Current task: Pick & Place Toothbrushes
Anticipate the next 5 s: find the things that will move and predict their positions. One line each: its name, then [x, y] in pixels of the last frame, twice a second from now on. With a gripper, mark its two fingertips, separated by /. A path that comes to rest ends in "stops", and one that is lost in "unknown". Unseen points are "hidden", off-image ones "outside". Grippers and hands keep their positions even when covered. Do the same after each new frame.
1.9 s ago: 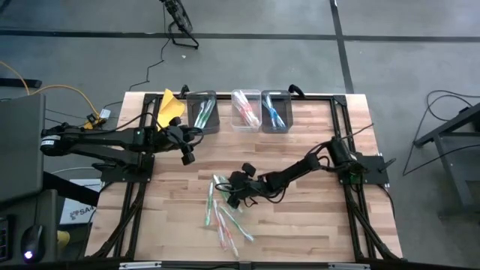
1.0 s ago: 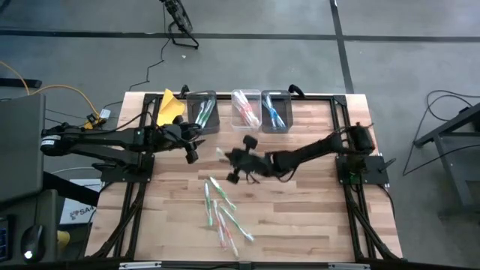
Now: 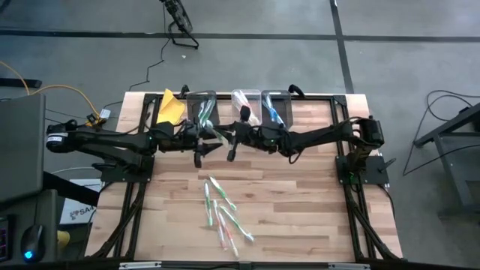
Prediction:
green toothbrush: [217, 133] [217, 133] [206, 113] [203, 108] [204, 111] stops
green toothbrush: [223, 194] [223, 194] [223, 194] [223, 194] [223, 194] [223, 194] [223, 194] [223, 194] [223, 194] [223, 194] [232, 184]
green toothbrush: [237, 224] [237, 224] [237, 224] [237, 224] [237, 224] [237, 224] [237, 224] [237, 224] [237, 224] [237, 224] [253, 215]
red toothbrush: [220, 224] [220, 224] [220, 224] [220, 224] [220, 224] [220, 224] [220, 224] [220, 224] [220, 224] [220, 224] [233, 216]
red toothbrush: [228, 234] [228, 234] [228, 234] [228, 234] [228, 234] [228, 234] [228, 234] [228, 234] [228, 234] [228, 234] [244, 226]
robot's left gripper: [222, 136]/[222, 143] [222, 139]/[222, 140] [212, 124]/[212, 124] [200, 112]/[200, 112] [200, 115]/[201, 116] [198, 112]/[201, 114] [197, 114]/[199, 118] [201, 159]/[199, 165] [207, 182]/[203, 188] [212, 191]/[206, 197] [204, 199]/[204, 200]
robot's right gripper: [213, 128]/[213, 127] [214, 126]/[214, 126] [230, 123]/[235, 114] [240, 127]/[246, 116] [240, 128]/[247, 117] [242, 129]/[248, 118] [246, 140]/[252, 130] [246, 148]/[251, 137] stops

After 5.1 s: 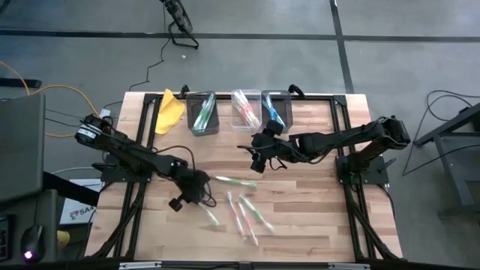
green toothbrush: [205, 209] [211, 169] [205, 115] [203, 107] [203, 112] stops
robot's left gripper: [200, 202]/[199, 203] [203, 167]/[203, 168] [196, 125]/[197, 126] [194, 111]/[195, 111] [198, 115]/[198, 115] [196, 115]/[201, 118] [200, 113]/[205, 119] [199, 123]/[203, 129] [198, 124]/[202, 130] stops
robot's right gripper: [247, 148]/[252, 137] [248, 144]/[254, 133] [249, 141]/[255, 131] [248, 141]/[255, 130] [248, 141]/[254, 130] [248, 141]/[255, 130] [250, 155]/[254, 144] [251, 180]/[254, 169] [251, 187]/[254, 177] [250, 185]/[251, 182] [249, 180]/[249, 179]

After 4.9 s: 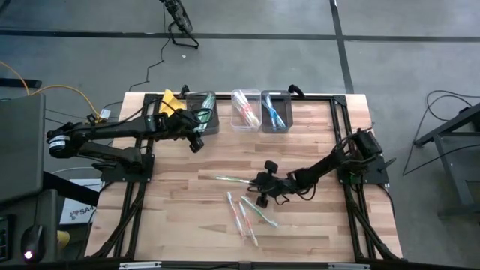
green toothbrush: [237, 180] [236, 158] [233, 148] [234, 151] [233, 150] [226, 140] [208, 115] [203, 110] stops
robot's left gripper: [199, 126]/[203, 132] [212, 135]/[212, 143] [216, 141]/[215, 150] [216, 138]/[216, 147] [214, 141]/[213, 146] [212, 146]/[212, 147] [201, 128]/[201, 129] [191, 123]/[192, 123] [195, 121]/[195, 121] [193, 116]/[199, 118] [205, 114]/[205, 114]
robot's right gripper: [249, 183]/[249, 183] [248, 162]/[248, 162] [242, 152]/[242, 152] [243, 155]/[243, 154] [242, 153]/[242, 153] [242, 153]/[244, 148] [248, 147]/[254, 136] stops

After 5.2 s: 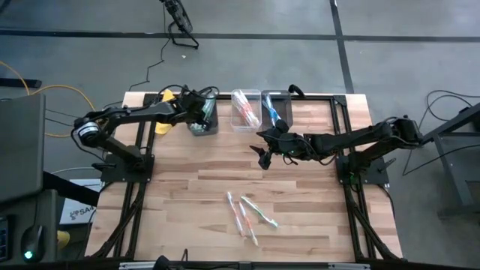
green toothbrush: [259, 211] [259, 211] [259, 211] [259, 211] [260, 211] [260, 210] [256, 195] [250, 167] [242, 153] [238, 148] [237, 147]
robot's left gripper: [204, 115]/[204, 115] [203, 114]/[203, 114] [201, 116]/[202, 116] [198, 128]/[198, 128] [197, 130]/[197, 130] [197, 130]/[197, 130] [197, 130]/[197, 130] [208, 139]/[209, 142] [224, 139]/[224, 149] [223, 138]/[224, 148] [224, 143]/[224, 145]
robot's right gripper: [250, 146]/[256, 134] [250, 146]/[256, 134] [252, 150]/[258, 138] [258, 191]/[261, 178] [256, 213]/[259, 200] [259, 213]/[261, 204] [257, 198]/[257, 197] [250, 170]/[250, 170] [243, 152]/[243, 152] [238, 150]/[238, 150] [238, 150]/[238, 149]

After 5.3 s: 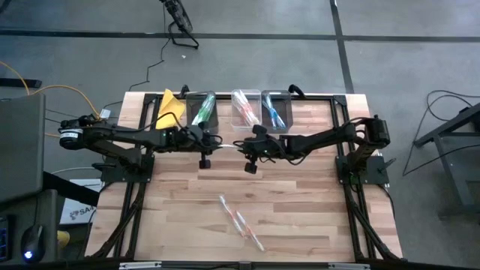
green toothbrush: [236, 147] [223, 121] [202, 109] stops
robot's left gripper: [222, 145]/[222, 146] [211, 126]/[211, 127] [188, 116]/[189, 116] [190, 116]/[190, 116] [190, 115]/[195, 119] [191, 115]/[196, 118] [198, 121]/[200, 122] [213, 158]/[213, 160] [222, 187]/[216, 197] [229, 198]/[222, 207] [226, 199]/[220, 207]
robot's right gripper: [237, 150]/[238, 148] [242, 147]/[246, 136] [245, 142]/[250, 132] [245, 143]/[250, 132] [245, 143]/[250, 132] [245, 143]/[250, 132] [250, 177]/[252, 166] [252, 192]/[254, 181] [259, 190]/[262, 178] stops

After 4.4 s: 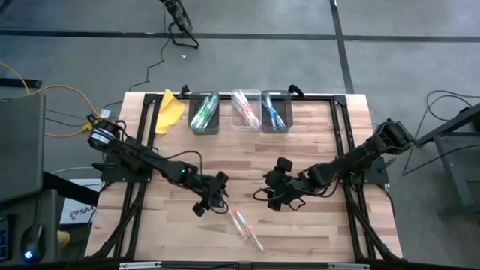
red toothbrush: [233, 217] [233, 217] [239, 211] [236, 195] [237, 181] [237, 166] [237, 160] [237, 159] [242, 133] [243, 108] [243, 106]
red toothbrush: [250, 230] [250, 230] [265, 214] hidden hidden [281, 196] stops
robot's left gripper: [228, 198]/[221, 207] [227, 199]/[220, 208] [222, 202]/[221, 203] [220, 191]/[220, 191] [225, 166]/[225, 166] [227, 160]/[227, 160] [227, 160]/[227, 160] [226, 158]/[226, 158] [211, 143]/[211, 149] [203, 141]/[203, 146] [201, 143]/[202, 148]
robot's right gripper: [260, 189]/[263, 177] [261, 188]/[264, 176] [261, 187]/[264, 175] [258, 184]/[261, 172] [245, 174]/[248, 163] [247, 169]/[250, 158] [247, 166]/[248, 160] [248, 165]/[248, 164] [253, 145]/[253, 144] [253, 112]/[253, 112] [247, 115]/[248, 115]

